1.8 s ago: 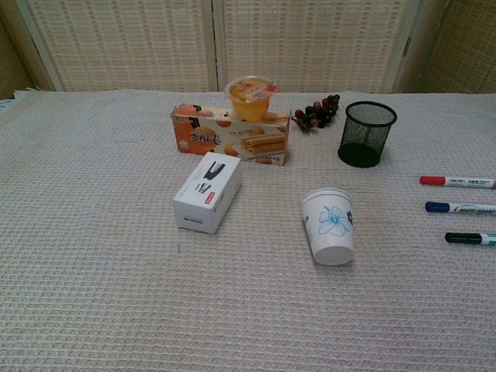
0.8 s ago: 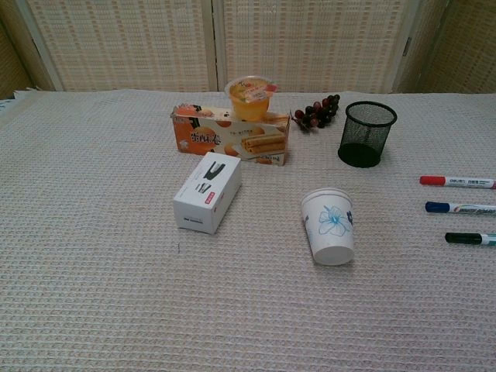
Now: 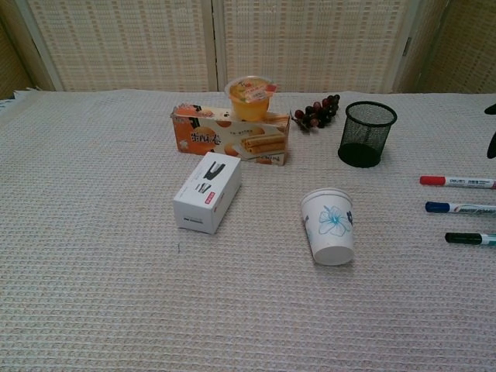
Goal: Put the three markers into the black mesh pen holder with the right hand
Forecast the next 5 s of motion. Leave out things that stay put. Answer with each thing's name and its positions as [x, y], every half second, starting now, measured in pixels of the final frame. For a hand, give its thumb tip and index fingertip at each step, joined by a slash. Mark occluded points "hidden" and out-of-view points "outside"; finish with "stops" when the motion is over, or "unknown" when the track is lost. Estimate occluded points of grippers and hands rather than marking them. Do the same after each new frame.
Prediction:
black-capped teal marker: [491, 239] [491, 239] [493, 242] [494, 237] [483, 197] [427, 120] [386, 79] [376, 101] [363, 120] [371, 123] [371, 124]
right robot hand: [494, 178]/[490, 157] [494, 226]/[470, 204] [490, 238]/[471, 223] [487, 243]/[473, 231] [479, 201]/[467, 185] [430, 116]/[422, 107] [389, 68]/[384, 62] [384, 85]/[378, 72] [408, 111]/[390, 57] outside [465, 197]/[451, 177]

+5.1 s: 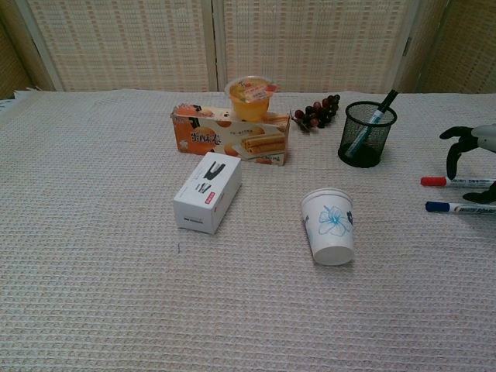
blue-capped white marker: [470, 208] [470, 208] [473, 210] [463, 172] [405, 70] [371, 67] [363, 90] [375, 108] [361, 122] [358, 126] [358, 126]
right robot hand: [465, 197]/[451, 177] [462, 210]/[448, 191] [456, 214]/[453, 200] [442, 169]/[443, 157] [396, 51]/[401, 40] [365, 47]/[370, 35] [358, 74]/[362, 61] [374, 93]/[377, 80] [377, 74]/[366, 55] [446, 100]/[420, 64] [494, 167]/[473, 134]

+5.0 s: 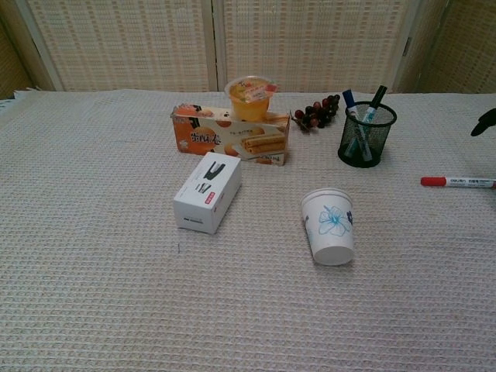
red-capped white marker: [461, 183] [461, 183] [463, 184] [458, 173] [416, 97] [383, 55] [365, 77] [373, 103] [370, 120] [367, 124] [367, 124]
right robot hand: [494, 167]/[473, 134] [452, 183]/[436, 167] [445, 187]/[437, 176] [438, 172]/[434, 161] [410, 80]/[412, 67] [386, 25]/[389, 14] [364, 56]/[365, 41] [374, 85]/[371, 63] [382, 83]/[370, 57] [392, 66]/[371, 12] [476, 100]/[451, 51]

